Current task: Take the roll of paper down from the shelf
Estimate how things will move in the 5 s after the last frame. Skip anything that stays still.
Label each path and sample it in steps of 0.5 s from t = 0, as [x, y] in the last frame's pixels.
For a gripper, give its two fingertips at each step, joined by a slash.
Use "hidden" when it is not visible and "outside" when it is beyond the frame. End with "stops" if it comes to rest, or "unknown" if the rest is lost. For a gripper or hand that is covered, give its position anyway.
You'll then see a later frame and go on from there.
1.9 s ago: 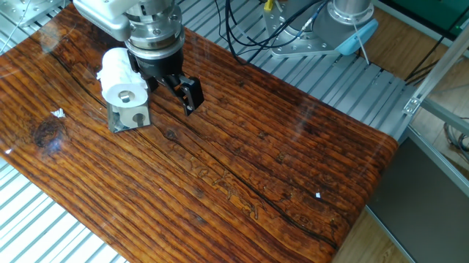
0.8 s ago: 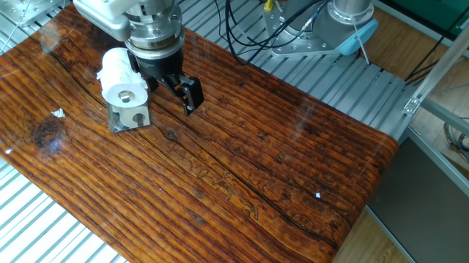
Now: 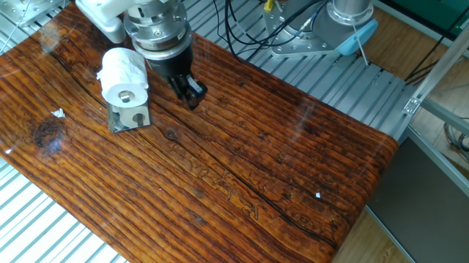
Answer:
gripper: [188, 98]/[188, 98] [193, 97]/[193, 97] [197, 100]/[196, 99] [201, 103]/[201, 102] stops

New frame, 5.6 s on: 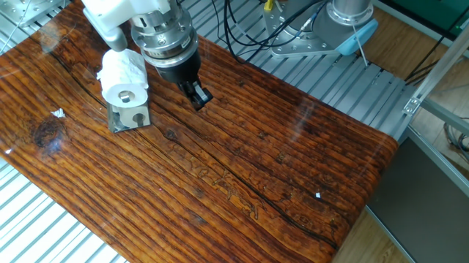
gripper: [199, 103]/[199, 103] [199, 104]/[199, 104] [200, 105]/[200, 105] [200, 106]/[200, 106] [196, 105]/[195, 105] [183, 108]/[182, 108] [179, 112]/[175, 108] [183, 112]/[175, 106] [187, 112]/[177, 105] stops

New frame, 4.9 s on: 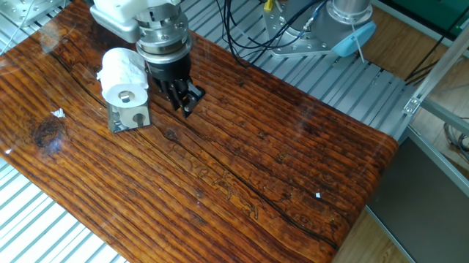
gripper: [188, 112]/[177, 106] [187, 111]/[172, 103] [189, 107]/[174, 99] [190, 103]/[176, 97] [186, 100]/[173, 95] [182, 100]/[171, 94] [184, 102]/[175, 97] [181, 99]/[180, 99] [175, 97]/[175, 96] [168, 96]/[168, 96] [169, 96]/[157, 88]

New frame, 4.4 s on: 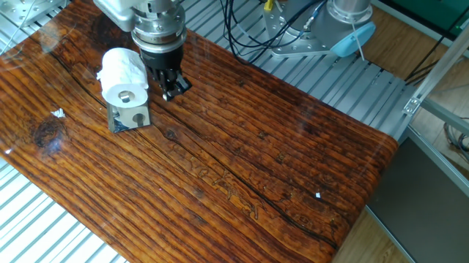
gripper: [170, 96]/[169, 96] [171, 97]/[162, 92] [157, 84]/[133, 77] [144, 72]/[110, 70] [137, 63]/[99, 66] [137, 61]/[100, 67] [139, 64]/[103, 71] [137, 71]/[111, 76] [132, 73]/[112, 75] [133, 71]/[104, 74] [129, 71]/[100, 73]

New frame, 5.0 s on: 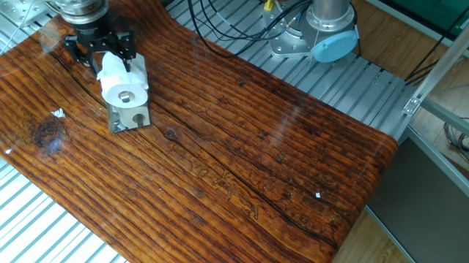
white paper roll: [123, 79] [123, 79] [123, 79] [123, 79] [123, 79] [123, 80] [123, 82] [122, 85] [121, 88] [119, 91] [118, 94]
gripper: [129, 71]/[100, 73] [127, 69]/[96, 70] [130, 67]/[94, 70] [132, 67]/[97, 73] [135, 66]/[100, 71] [137, 66]/[102, 72] [136, 71]/[102, 77] [132, 78]/[108, 82] [128, 79]/[110, 80] [131, 85]/[115, 86] [129, 87]/[114, 88]

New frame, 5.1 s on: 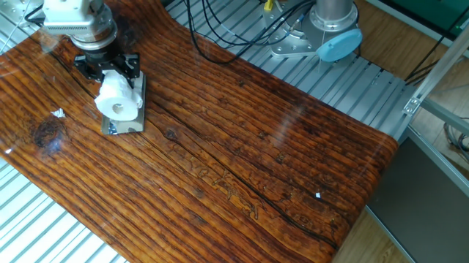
white paper roll: [118, 95] [119, 101] [121, 109] [124, 118] [129, 126] [134, 135] [140, 139] [151, 141] [159, 142] [164, 139] [169, 137]
metal paper roll holder: [124, 100] [126, 101] [128, 102] [131, 103] [134, 104] stops
gripper: [129, 88]/[114, 88] [130, 94]/[116, 94] [132, 100]/[118, 100] [134, 108]/[121, 108] [137, 116]/[125, 116] [140, 126]/[134, 125] [147, 130]/[142, 129] [155, 132]/[154, 132] [163, 133]/[162, 133] [168, 131]/[168, 131] [178, 133]/[166, 125]

